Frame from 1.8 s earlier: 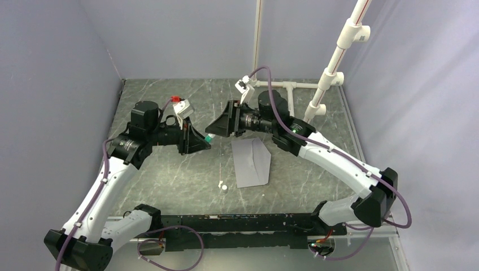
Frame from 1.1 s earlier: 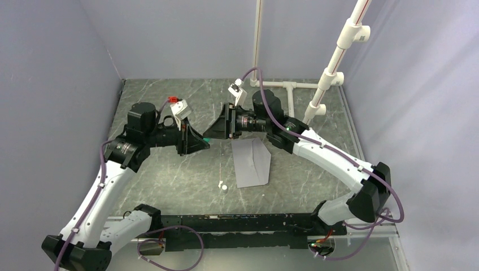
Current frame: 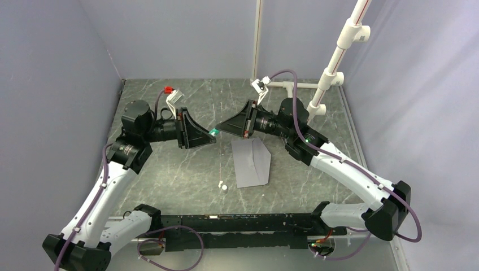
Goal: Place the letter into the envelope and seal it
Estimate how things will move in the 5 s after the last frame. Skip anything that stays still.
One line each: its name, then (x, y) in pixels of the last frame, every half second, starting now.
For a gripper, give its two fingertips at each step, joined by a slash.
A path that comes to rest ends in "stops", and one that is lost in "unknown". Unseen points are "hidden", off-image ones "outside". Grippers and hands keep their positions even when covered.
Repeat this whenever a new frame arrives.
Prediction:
robot's left gripper: (215, 136)/(215, 138) (214, 138)/(215, 140) (214, 139)/(215, 141) (213, 138)/(215, 142) (213, 139)/(214, 141) (213, 139)/(214, 140) (213, 141)/(213, 143) (212, 143)/(212, 144) (208, 136)/(215, 149) (212, 139)/(217, 141) (236, 141)/(237, 140)
robot's right gripper: (217, 126)/(218, 125) (216, 127)/(219, 126) (208, 133)/(211, 132) (210, 132)/(212, 132) (212, 131)/(214, 130) (210, 136)/(213, 134) (210, 138)/(211, 137) (209, 139)/(210, 138) (214, 136)/(216, 134) (246, 142)/(250, 141) (255, 156)/(259, 155)

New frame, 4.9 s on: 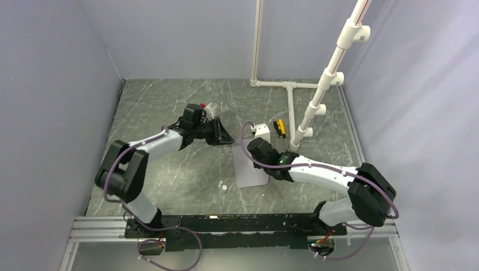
robot's left gripper: (231, 142)/(234, 141) (241, 149)/(242, 149) stops
robot's right gripper: (255, 156)/(260, 155) (250, 159)/(255, 158) (248, 157)/(253, 156) (249, 158)/(253, 157) (248, 160)/(252, 159) (249, 156)/(253, 155) (250, 165)/(254, 163) (248, 154)/(252, 153) (249, 165)/(253, 163) (247, 153)/(251, 152) (250, 162)/(254, 161)

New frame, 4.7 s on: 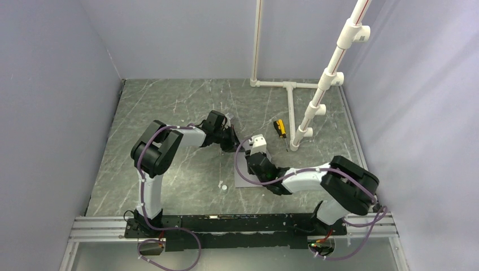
robot's left gripper: (243, 151)/(243, 151) (244, 151)/(244, 151) (244, 151)/(244, 151) (244, 151)/(244, 151) (243, 151)/(243, 150) (232, 143)/(239, 141) (196, 154)/(211, 150) (186, 151)/(202, 147) (187, 153)/(202, 149) (188, 153)/(204, 150) (218, 156)/(221, 155)
robot's right gripper: (248, 159)/(252, 158) (250, 155)/(254, 154) (248, 159)/(252, 158) (247, 157)/(251, 156) (249, 147)/(254, 146) (265, 156)/(270, 156) (281, 164)/(285, 163) (290, 158)/(295, 157) (292, 160)/(296, 158) (287, 160)/(296, 155) (286, 156)/(288, 155)

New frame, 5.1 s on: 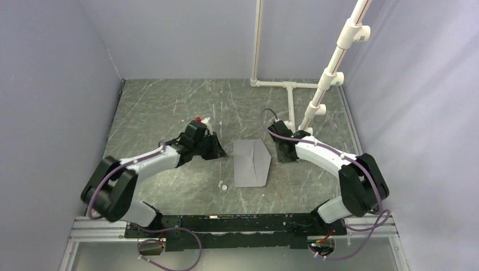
robot's left gripper: (224, 155)/(226, 155) (241, 163)/(242, 163) (242, 163)/(242, 163) (242, 163)/(242, 163) (243, 163)/(243, 163) (243, 159)/(243, 159) (246, 157)/(246, 157) (251, 156)/(251, 156) (251, 156)/(251, 156) (251, 156)/(251, 156) (253, 151)/(253, 151)
robot's right gripper: (286, 160)/(288, 160) (273, 164)/(273, 164) (259, 159)/(261, 159) (256, 163)/(258, 163) (251, 162)/(254, 162) (249, 162)/(253, 161) (250, 165)/(254, 164) (250, 164)/(254, 163) (251, 167)/(253, 167) (254, 178)/(256, 177) (261, 172)/(263, 172)

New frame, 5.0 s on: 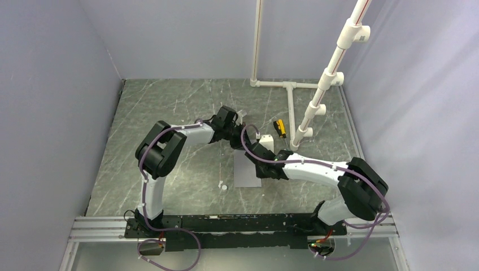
robot's right gripper: (261, 171)/(263, 171) (255, 165)/(257, 165) (248, 159)/(250, 159) (248, 154)/(249, 154) (247, 156)/(247, 156) (244, 160)/(245, 160) (248, 167)/(253, 167) (258, 173)/(259, 173) (247, 163)/(248, 162) (249, 164)/(250, 164) (256, 175)/(257, 175)

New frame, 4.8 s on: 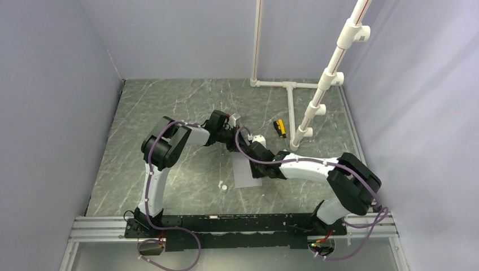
green and white glue stick: hidden hidden hidden hidden hidden (293, 156) (293, 158) (288, 161) (273, 153) (249, 136) (242, 134)
robot's left gripper: (249, 152)/(249, 152) (249, 152)/(249, 152) (249, 152)/(249, 152) (249, 151)/(249, 151) (234, 145)/(236, 144) (212, 148)/(218, 146) (210, 148)/(216, 146) (210, 147)/(216, 146) (208, 146)/(224, 143) (234, 136)/(240, 142) (244, 140)/(247, 144)
robot's right gripper: (254, 172)/(255, 172) (252, 171)/(253, 171) (248, 166)/(248, 166) (256, 179)/(257, 179) (276, 150)/(287, 149) (283, 155)/(295, 150) (285, 158)/(294, 153) (283, 159)/(287, 157) (273, 150)/(277, 149) (247, 130)/(250, 129) (240, 131)/(241, 130)

